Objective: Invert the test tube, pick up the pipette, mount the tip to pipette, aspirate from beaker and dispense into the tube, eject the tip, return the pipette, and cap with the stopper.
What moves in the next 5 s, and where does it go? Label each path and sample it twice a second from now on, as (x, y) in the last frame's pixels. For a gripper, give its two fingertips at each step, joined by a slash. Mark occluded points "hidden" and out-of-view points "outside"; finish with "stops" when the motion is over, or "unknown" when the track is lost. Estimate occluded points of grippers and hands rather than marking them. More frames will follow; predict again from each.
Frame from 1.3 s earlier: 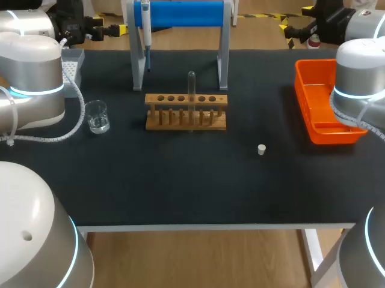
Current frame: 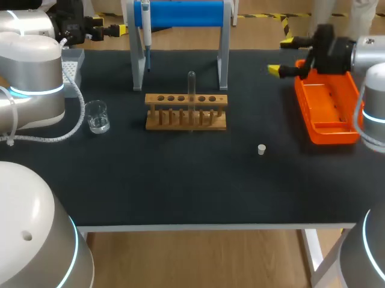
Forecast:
robot's left gripper: (104, 21)/(124, 27) (104, 21)/(124, 27) (104, 21)/(124, 27) (104, 21)/(124, 27) (117, 30)/(136, 39) (146, 64)/(165, 78) (152, 76)/(172, 92) stops
robot's right gripper: (267, 67)/(277, 47) (251, 91)/(258, 70) (231, 103)/(236, 82) (228, 105)/(233, 83) (228, 105)/(233, 83) (228, 106)/(233, 83) (228, 105)/(233, 83) (228, 105)/(233, 83) (219, 101)/(222, 77) (206, 92)/(205, 70) (194, 94)/(192, 73)

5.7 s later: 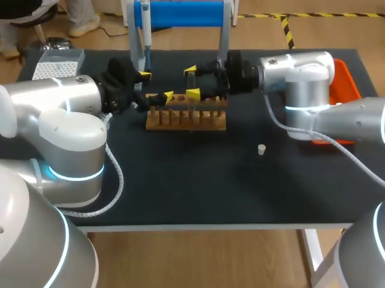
glass test tube: (191, 98) (191, 98) (191, 98) (191, 96) (191, 90) (192, 85) (194, 79) (200, 71) (202, 73) (204, 73) (206, 70)
robot's right gripper: (184, 93)/(182, 75) (183, 88)/(182, 79) (183, 88)/(182, 82) (183, 86)/(182, 81) (182, 79)/(182, 75) (184, 74)/(183, 69) (185, 69)/(184, 64) (191, 61)/(191, 56) (193, 60)/(193, 55) (194, 58)/(194, 54) (195, 47)/(194, 48)

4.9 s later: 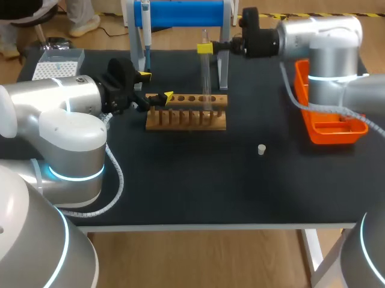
robot's left gripper: (152, 76)/(171, 93) (152, 76)/(171, 93) (152, 76)/(171, 93) (152, 76)/(171, 93) (152, 76)/(171, 93) (153, 73)/(172, 91) (160, 69)/(175, 96) (166, 63)/(173, 95) (168, 60)/(174, 94) (175, 57)/(179, 89) (177, 61)/(180, 91)

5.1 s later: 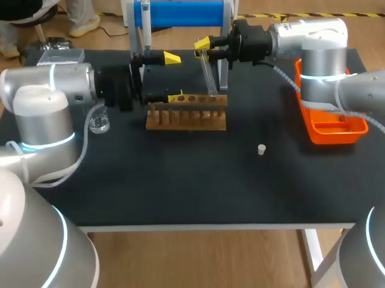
robot's left gripper: (181, 63)/(182, 92) (197, 72)/(195, 96) (215, 73)/(213, 97) (223, 71)/(219, 95) (222, 76)/(220, 91) (221, 81)/(221, 87) stops
robot's right gripper: (193, 47)/(193, 53) (193, 47)/(193, 53) (193, 47)/(193, 53) (193, 47)/(193, 53) (193, 47)/(193, 53) (193, 47)/(192, 53) (193, 41)/(192, 58) (202, 36)/(201, 56) (220, 54)/(222, 59) (226, 68)/(230, 57) (226, 79)/(232, 65)

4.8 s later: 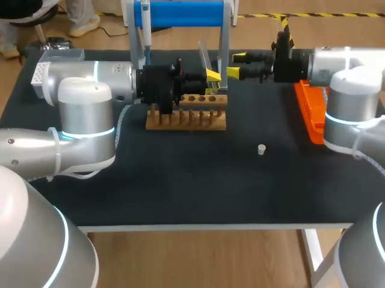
glass test tube: (208, 66) (208, 66) (208, 66) (208, 66) (208, 66) (206, 66) (202, 66) (201, 66) (195, 67) (191, 67) (191, 61)
robot's left gripper: (221, 80)/(220, 86) (221, 80)/(220, 86) (221, 80)/(220, 86) (221, 80)/(220, 86) (221, 80)/(220, 86) (220, 81)/(219, 87) (216, 65)/(216, 72) (213, 61)/(213, 69) (207, 55)/(208, 62) (200, 45)/(202, 50) (200, 38)/(202, 44)
robot's right gripper: (225, 70)/(230, 58) (227, 92)/(233, 74) (226, 105)/(234, 85) (219, 111)/(228, 90) (215, 113)/(223, 93) stops

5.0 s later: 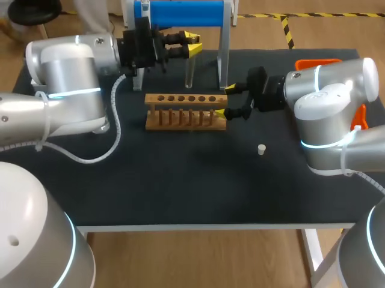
glass test tube: (191, 61) (190, 61) (189, 61) (190, 64) (190, 68) (190, 72) (192, 74) (192, 76) (192, 79) (191, 81) (191, 83)
robot's left gripper: (200, 38)/(202, 44) (199, 36)/(200, 41) (196, 33)/(197, 37) (197, 37)/(198, 41) (196, 42)/(197, 46) (196, 46)/(197, 50) (198, 47)/(199, 51) (200, 51)/(202, 56) (199, 56)/(200, 60) (198, 59)/(199, 64) (198, 61)/(199, 66)

